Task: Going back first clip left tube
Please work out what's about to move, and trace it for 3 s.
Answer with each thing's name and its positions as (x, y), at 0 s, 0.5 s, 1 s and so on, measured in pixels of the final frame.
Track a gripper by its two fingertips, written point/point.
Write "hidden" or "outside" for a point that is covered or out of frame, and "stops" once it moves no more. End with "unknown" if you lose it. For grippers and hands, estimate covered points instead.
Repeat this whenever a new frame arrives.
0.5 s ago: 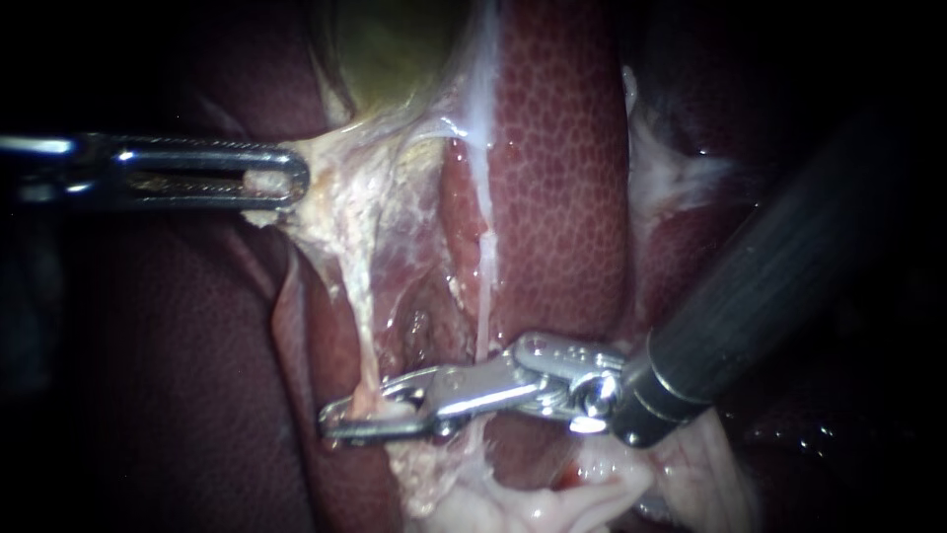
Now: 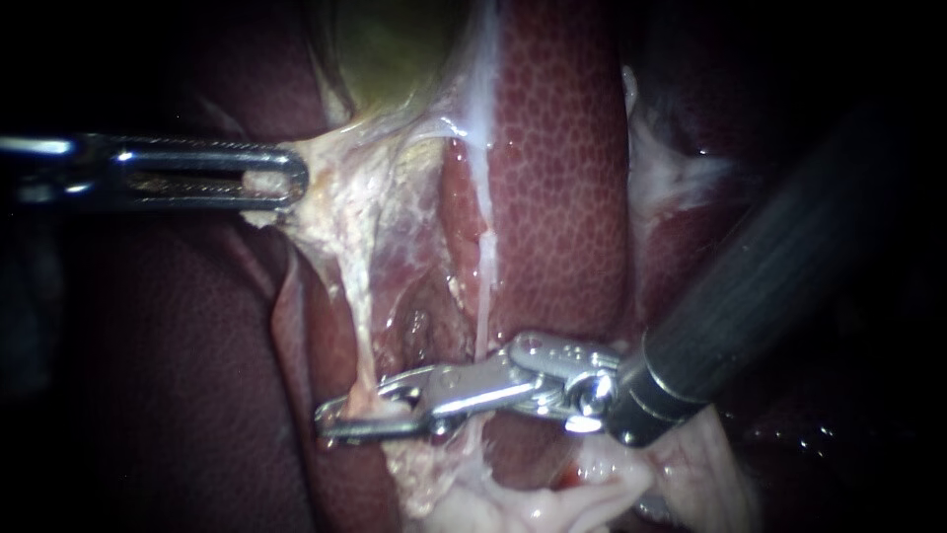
green gallbladder with pale neck: (380, 116) (378, 116) (376, 116) (376, 116) (379, 116) (394, 115) (402, 113)
cream-colored duct: (365, 363) (372, 358) (374, 358) (377, 360) (380, 360) (413, 360) (428, 361)
white surgical clip: (367, 413) (371, 397) (377, 395) (382, 401) (386, 401) (413, 401) (425, 401)
left gripper: (308, 172)/(302, 187) (305, 174)/(299, 189) (300, 175)/(294, 190) (299, 175)/(293, 190) (306, 178)/(300, 192) (358, 185)/(351, 200) (397, 197)/(389, 210)
right gripper: (315, 412)/(321, 434) (319, 364)/(334, 430) (368, 336)/(379, 419) (522, 266)/(537, 355) (571, 259)/(590, 349) stops

